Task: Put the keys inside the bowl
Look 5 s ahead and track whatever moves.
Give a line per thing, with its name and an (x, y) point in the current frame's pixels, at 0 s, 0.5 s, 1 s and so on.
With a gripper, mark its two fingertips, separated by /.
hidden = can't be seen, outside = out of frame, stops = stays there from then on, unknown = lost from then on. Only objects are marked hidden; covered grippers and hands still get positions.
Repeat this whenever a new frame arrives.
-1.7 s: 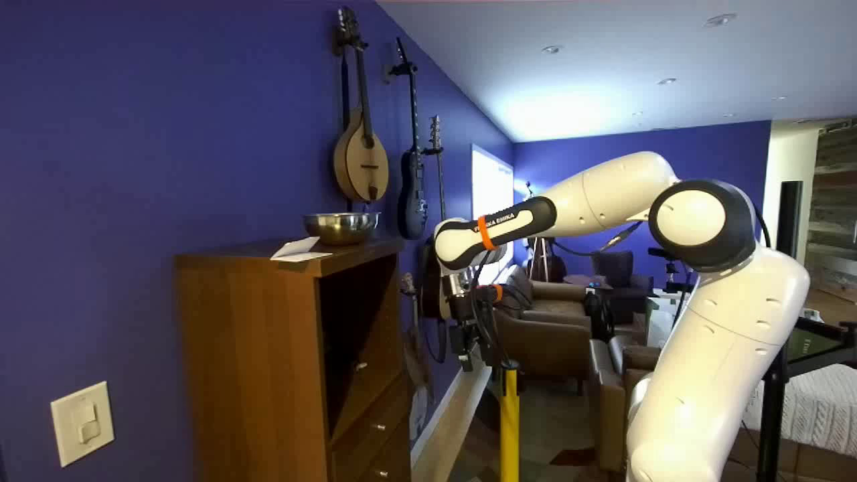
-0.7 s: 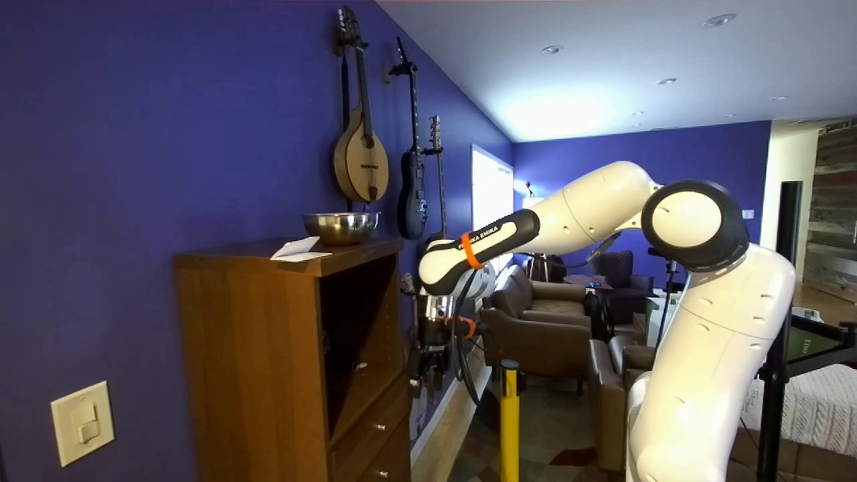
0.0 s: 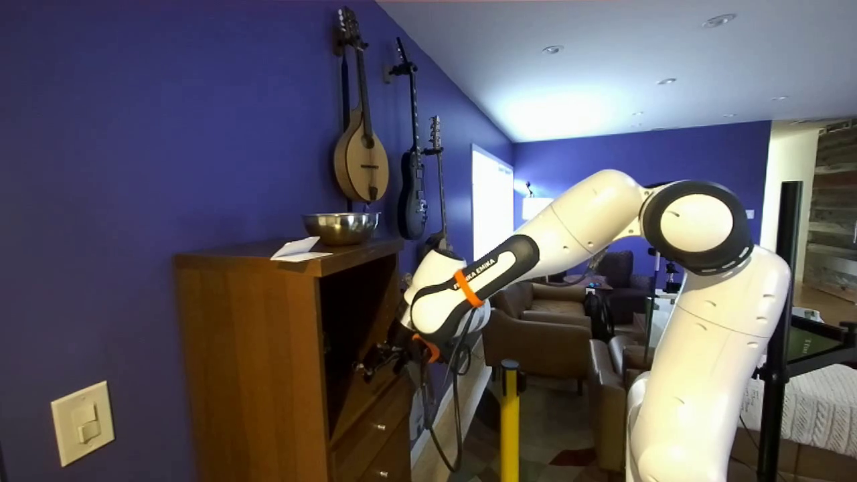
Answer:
gripper: (396, 372)/(369, 379) (387, 366)/(358, 371) (371, 361)/(340, 364) (374, 359)/(343, 361) (380, 355)/(354, 357) (369, 366)/(343, 370) (364, 365)/(341, 369) (362, 364)/(344, 368) (355, 365)/(348, 367) (351, 367)/(343, 368) (350, 378)/(343, 378)

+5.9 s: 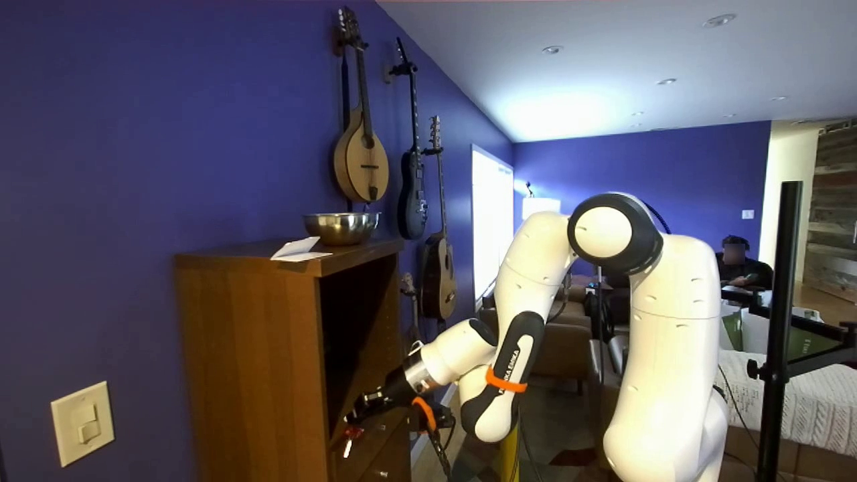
keys with red tag: (351, 436) (379, 406) (403, 351) (421, 308) (424, 291) (417, 261) (415, 216) (410, 184) (367, 187) (355, 191) (351, 205)
gripper: (355, 419)/(349, 419) (384, 401)/(379, 404) (405, 335)/(399, 336) (431, 287)/(424, 287) (430, 273)/(424, 273) (413, 265)/(408, 266) (417, 196)/(415, 196) (415, 175)/(412, 174) (366, 167)/(361, 167) (358, 179)/(352, 179) (358, 181)/(342, 180)

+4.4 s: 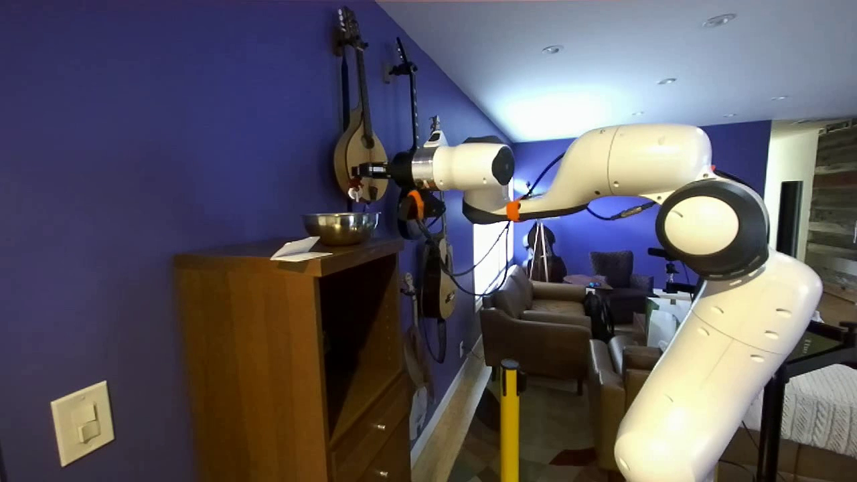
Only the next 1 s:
keys with red tag: (356, 187) (351, 205) hidden

